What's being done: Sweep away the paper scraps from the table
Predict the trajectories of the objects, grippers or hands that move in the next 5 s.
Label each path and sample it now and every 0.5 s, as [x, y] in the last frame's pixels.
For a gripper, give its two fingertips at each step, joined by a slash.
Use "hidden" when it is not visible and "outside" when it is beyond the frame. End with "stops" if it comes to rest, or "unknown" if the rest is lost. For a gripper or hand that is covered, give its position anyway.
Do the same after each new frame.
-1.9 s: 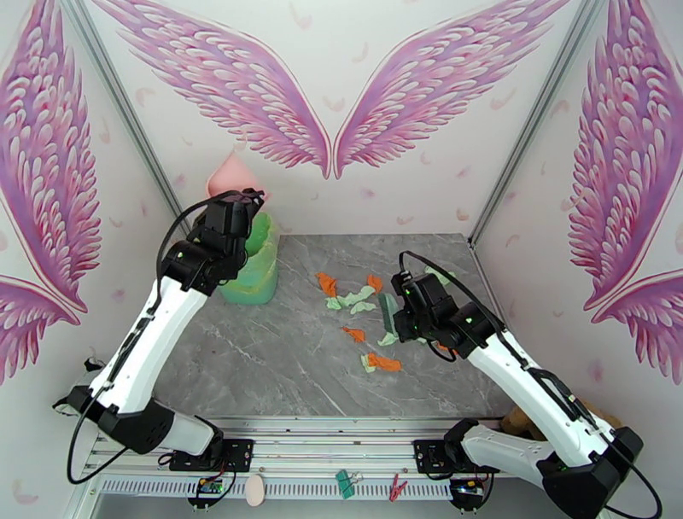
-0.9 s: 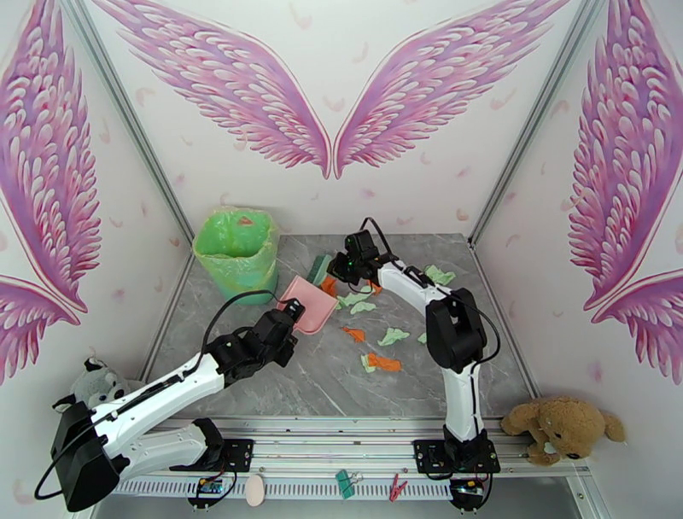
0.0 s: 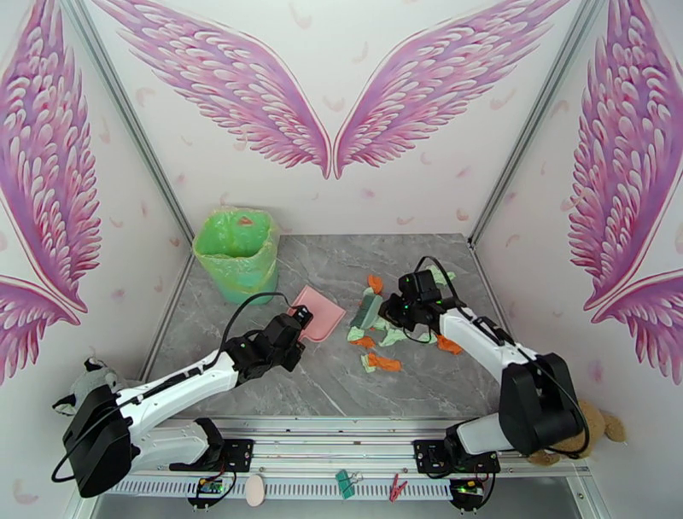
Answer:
pink dustpan: [314, 316] [327, 315] [322, 316] [319, 317] [326, 314] [332, 310] [336, 309] [336, 310] [334, 312] stops
green hand brush: [372, 311] [385, 269] [387, 279] [389, 294] [393, 325] [396, 356] [397, 364] [401, 339] [422, 325] [439, 317] [439, 310]
orange paper scrap: [375, 283] [377, 286] [382, 292] [386, 297] stops
green paper scrap: [369, 296] [371, 297] [376, 301] [379, 304] [380, 305] [381, 305] [380, 304] stops
green paper scrap: [385, 324] [396, 320] [396, 320] [396, 320] [396, 320] [397, 320] [398, 318] [397, 316] [396, 315] [401, 313] [401, 313]
small green paper scrap: [367, 363] [367, 363] [367, 363] [367, 363] [367, 363] [367, 363] [367, 357] [369, 346] stops
orange paper scrap: [384, 363] [384, 363] [384, 363] [384, 363] [382, 362] [380, 361] [376, 351] [373, 337] stops
small green paper scrap: [427, 339] [427, 339] [427, 339] [427, 339] [427, 339] [427, 339] [427, 339] hidden hidden [423, 336] [412, 330]
large orange paper scrap: [448, 342] [448, 342] [448, 342] [448, 342] hidden hidden hidden hidden hidden [443, 339] [431, 333]
left gripper: [295, 332]/[301, 336] [306, 331]/[313, 335] [302, 333]/[308, 337] [299, 334]/[305, 338] [306, 330]/[312, 334] [312, 327]/[318, 331] [316, 325]/[322, 329] [316, 326]/[322, 330] [314, 327]/[321, 331] stops
right gripper: [380, 314]/[383, 305] [393, 278]/[396, 269] [394, 285]/[397, 277] [396, 298]/[399, 289] [401, 330]/[404, 321] [407, 362]/[409, 352] [406, 371]/[409, 360] [406, 349]/[410, 338] [423, 333]/[427, 324] [436, 321]/[442, 314] [436, 314]/[441, 307]

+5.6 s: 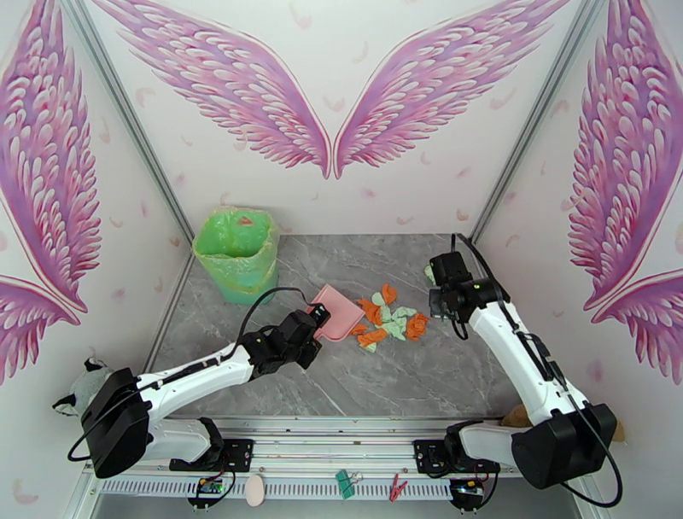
pink dustpan: [332, 315] [332, 317] [326, 329] [324, 330] [323, 340] [326, 358] [329, 377] [332, 372] [336, 366] [340, 364] [340, 360]
green hand brush: [440, 302] [425, 261] [415, 271] [401, 287] [395, 298] [403, 302] [412, 306] [411, 309] stops
green paper scrap: [401, 313] [401, 313] [401, 313] [399, 313] [392, 315] [385, 318] [378, 321] stops
green paper scrap: [439, 276] [439, 276] hidden hidden [399, 306] [395, 307] [391, 308] stops
left gripper: [311, 331]/[317, 335] [311, 333]/[317, 337] [304, 346]/[311, 350] [303, 347]/[309, 351] [302, 354]/[308, 358] [304, 366]/[310, 371] [306, 378]/[313, 383] [309, 373]/[316, 378] [313, 368]/[319, 374] stops
right gripper: [435, 305]/[441, 299] [418, 262]/[426, 257] [410, 274]/[417, 270] [396, 292]/[403, 288] [389, 303]/[397, 299] [397, 306]/[404, 301] [404, 309]/[412, 303] stops

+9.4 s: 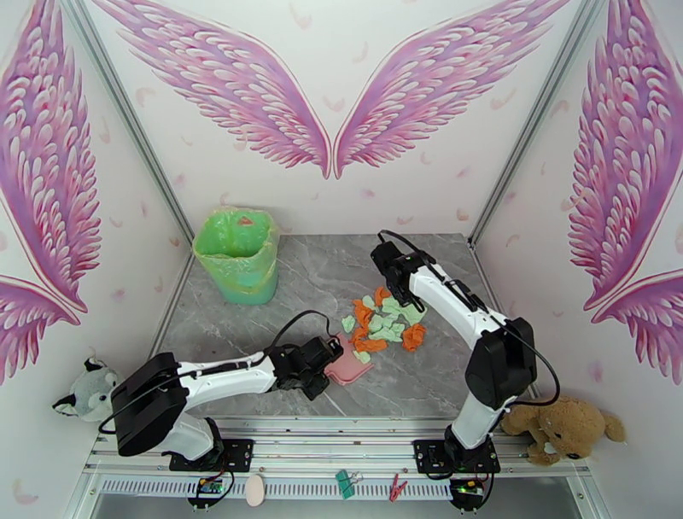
pink dustpan: [343, 361] [347, 360] [356, 357] [358, 355] [358, 355] [356, 360] [362, 374] [367, 377] [369, 378] [368, 365] [366, 344]
green hand brush: [411, 300] [414, 303] [398, 317] [383, 323] [383, 328] [406, 332] [419, 342] [401, 358] [391, 358] [397, 353] [414, 345]
orange paper scrap: [362, 314] [362, 314] [356, 314] [346, 316] [341, 318] [341, 319] [340, 318] [340, 318] [340, 318] hidden hidden
small green paper scrap: [348, 324] [348, 324] [347, 321] [338, 326] [333, 329] [333, 330] [333, 330] [333, 330] [333, 330] hidden hidden
green paper scrap: [369, 303] [369, 303] [360, 300] [344, 299] [334, 298] stops
green paper scrap: [378, 321] [378, 321] [375, 324] [363, 315] [355, 310] stops
green paper scrap: [384, 334] [384, 334] [382, 337] [379, 346] [377, 353] [378, 358] [382, 372] [387, 377] [386, 381] [383, 370] [380, 351]
small green paper scrap: [363, 356] [364, 357] [364, 361] [364, 362] [363, 364] [361, 369] [364, 381] [371, 382] [373, 381] [371, 369] [367, 349]
orange paper scrap: [370, 345] [370, 345] [368, 347] [362, 352] [357, 358] [357, 363] [365, 374] [368, 375] hidden hidden hidden
small green paper scrap: [397, 329] [397, 329] [394, 334] [386, 342] [382, 348] [383, 349] [383, 350] hidden hidden hidden hidden
large orange paper scrap: [413, 336] [413, 336] [408, 346] [406, 352] [406, 357] [408, 360] [408, 361] [402, 371] [398, 375] [393, 362] [387, 338]
green paper scrap: [391, 308] [391, 308] hidden hidden [370, 334] [375, 335] [375, 336] [372, 342] hidden hidden hidden
left gripper: [319, 371]/[326, 376] [324, 369]/[331, 375] [333, 364]/[339, 369] [336, 361]/[343, 367] [337, 362]/[344, 367] [335, 367]/[342, 373] [338, 377]/[345, 382] [344, 379]/[350, 384] [347, 379]/[353, 384] [346, 368]/[352, 373] [342, 349]/[349, 354]
right gripper: [403, 302]/[411, 297] [403, 306]/[411, 301] [388, 320]/[396, 315] [378, 326]/[385, 320] [381, 331]/[387, 325] [401, 336]/[409, 331] [408, 345]/[415, 340] [393, 361]/[400, 356] [385, 359]/[393, 353] [394, 355]/[401, 348] [413, 348]/[419, 340]

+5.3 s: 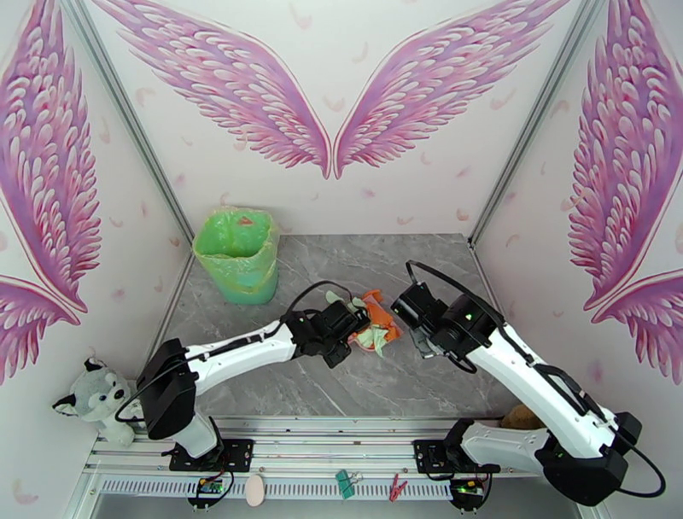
pink dustpan: [365, 331] [317, 294] [269, 258] [230, 227] [225, 221] [221, 212] [231, 212] [274, 280] [299, 321] stops
green hand brush: [424, 341] [415, 341] [406, 341] [399, 341] [395, 339] [393, 337] [391, 334] [389, 324] [378, 312] [350, 299] [343, 295]
green paper scrap: [378, 339] [329, 301] [280, 264] [241, 234] hidden hidden hidden hidden hidden hidden hidden
small green paper scrap: [365, 337] [317, 301] [269, 264] [231, 235] hidden hidden hidden hidden hidden hidden hidden
large orange paper scrap: [384, 324] [335, 287] [285, 251] [245, 222] hidden hidden hidden hidden hidden hidden hidden
left gripper: [340, 337]/[347, 343] [297, 302]/[304, 307] [254, 267]/[261, 270] [220, 238]/[227, 241] [227, 236]/[234, 240] [229, 233]/[236, 237] [222, 235]/[230, 239] [255, 296]/[262, 300] [276, 332]/[282, 338] stops
right gripper: [425, 344]/[430, 335] [416, 345]/[421, 336] [407, 346]/[412, 338] [400, 347]/[404, 338] [398, 348]/[402, 338] [397, 348]/[400, 337] [395, 344]/[398, 334] [390, 330]/[394, 321] [378, 315]/[382, 307] [356, 300]/[359, 291] [352, 294]/[354, 285]

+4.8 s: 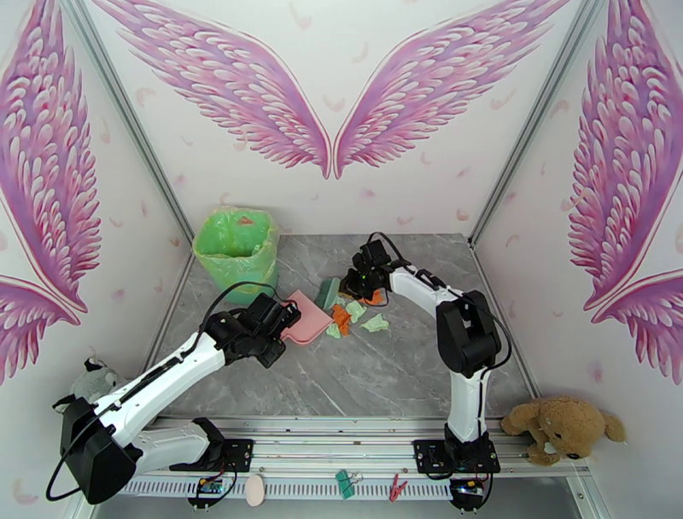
pink dustpan: [301, 319] [301, 319] [301, 319] [302, 319] [305, 321] [317, 331] [336, 344] [339, 348] stops
green hand brush: [334, 292] [355, 300] [351, 300] [336, 328] [350, 326] [374, 307] [395, 286] [398, 298] [399, 303] stops
orange paper scrap: [340, 318] [348, 324] [350, 324] [351, 323] [362, 321] [375, 317] stops
orange paper scrap: [371, 298] [371, 298] [371, 298] hidden hidden hidden hidden [386, 296] stops
small green paper scrap: [333, 330] [333, 330] [333, 330] hidden hidden hidden [361, 318] stops
green paper scrap: [337, 300] hidden hidden hidden hidden hidden [375, 294] stops
green paper scrap: [355, 310] [368, 314] [374, 315] hidden hidden hidden [393, 309] hidden hidden hidden hidden
left gripper: [276, 333]/[283, 339] [276, 333]/[283, 339] [276, 333]/[283, 339] [276, 333]/[283, 339] [279, 335]/[285, 340] [292, 343]/[298, 348] [311, 355]/[318, 360] [316, 361]/[323, 366] [317, 365]/[324, 370] stops
right gripper: [343, 290]/[345, 282] [366, 299]/[368, 290] [364, 300]/[365, 292] [346, 323]/[346, 313] [356, 321]/[356, 312] [377, 308]/[377, 298] [400, 295]/[400, 284] [402, 305]/[402, 294] [402, 310]/[402, 299] stops

